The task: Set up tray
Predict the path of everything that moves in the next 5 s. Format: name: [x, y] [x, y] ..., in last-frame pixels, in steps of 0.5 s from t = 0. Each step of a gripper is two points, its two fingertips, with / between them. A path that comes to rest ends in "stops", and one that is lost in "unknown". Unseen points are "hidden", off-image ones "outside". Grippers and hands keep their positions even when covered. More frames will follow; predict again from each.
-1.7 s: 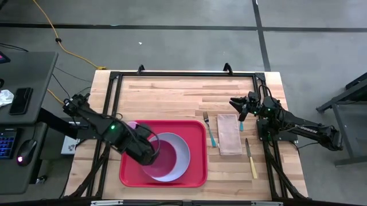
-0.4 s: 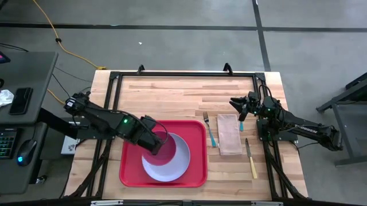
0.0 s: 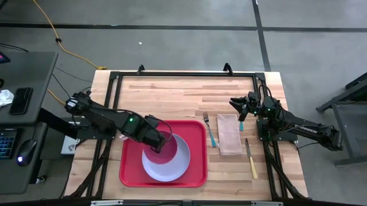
pink bowl: [161, 147] [161, 150] [162, 152] stops
robot's left gripper: [150, 137]/[150, 137] [150, 140]/[150, 140] [152, 144]/[153, 144] [152, 144]/[152, 144] [153, 145]/[153, 145] [153, 145]/[153, 145] [154, 146]/[154, 146] [153, 145]/[155, 146] [153, 144]/[155, 146] [153, 145]/[155, 146] [151, 142]/[153, 144]

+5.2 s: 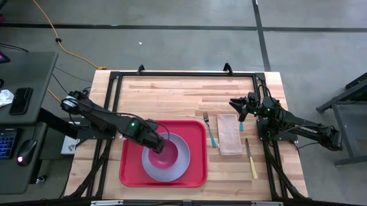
robot's left gripper: [150, 140]/[152, 142] [148, 136]/[151, 138] [144, 140]/[145, 141] [143, 134]/[144, 136] [136, 114]/[137, 115] [139, 119]/[140, 120] [140, 120]/[140, 121] [136, 116]/[136, 117] [133, 114]/[133, 115] [133, 119]/[132, 120] [133, 123]/[132, 124]
robot's right gripper: [229, 102]/[230, 100] [228, 105]/[229, 103] [228, 105]/[229, 103] [228, 106]/[229, 103] [228, 109]/[228, 106] [228, 111]/[228, 107] [228, 111]/[228, 108] [224, 118]/[224, 114] [223, 116]/[223, 113] [224, 117]/[224, 114] [225, 121]/[226, 118]

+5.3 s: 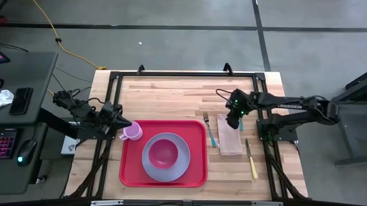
folded pale pink napkin: [229, 134] [229, 134] [229, 134] [229, 134] [229, 134] [229, 134] [229, 134] [229, 134] [229, 133] [230, 131] [229, 125]
robot's right gripper: [225, 120]/[226, 117] [225, 118]/[227, 115] [226, 115]/[227, 112] [222, 116]/[222, 112] [221, 115]/[221, 110] [222, 114]/[221, 110] [223, 118]/[223, 114] [225, 119]/[224, 116] [226, 118]/[226, 117] [227, 116]/[227, 116] [226, 110]/[226, 110]

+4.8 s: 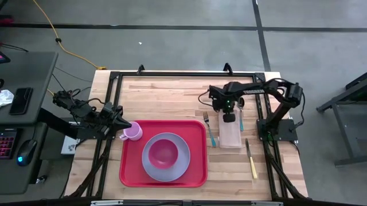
folded pale pink napkin: [230, 128] [228, 121] [226, 114] [222, 105] [217, 97] [212, 89] [209, 85] [203, 82] [198, 96] [199, 112] [202, 130]
robot's right gripper: [226, 112]/[226, 112] [223, 106]/[223, 106] [222, 98]/[222, 98] [219, 90]/[219, 90] [218, 81]/[218, 81] [215, 79]/[215, 79] [213, 77]/[213, 77] [209, 69]/[209, 69] [206, 81]/[206, 81] [205, 98]/[205, 98] [207, 119]/[207, 119]

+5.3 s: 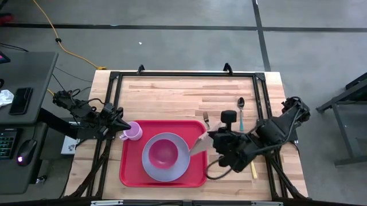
folded pale pink napkin: [204, 141] [210, 156] [205, 165] [202, 174] [203, 179] [202, 175] [203, 170] [203, 164] [201, 156] stops
robot's right gripper: [209, 133]/[209, 133] [218, 150]/[218, 150] [212, 171]/[212, 171] [207, 174]/[207, 174] [208, 174]/[208, 174] [205, 163]/[205, 163] [199, 154]/[199, 154] [197, 144]/[197, 144] [195, 135]/[195, 135] [195, 139]/[195, 139] [195, 140]/[195, 139]

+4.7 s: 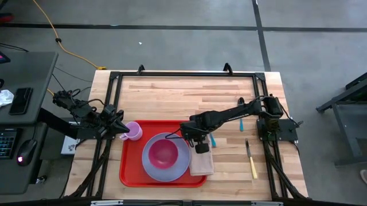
robot's right gripper: [194, 139]/[194, 139] [195, 140]/[195, 136] [196, 139]/[195, 132] [202, 152]/[199, 144] [202, 157]/[200, 149] [200, 158]/[198, 150] [198, 158]/[197, 150] [194, 157]/[193, 149] [193, 155]/[193, 147] [192, 153]/[192, 150] [190, 152]/[190, 152]

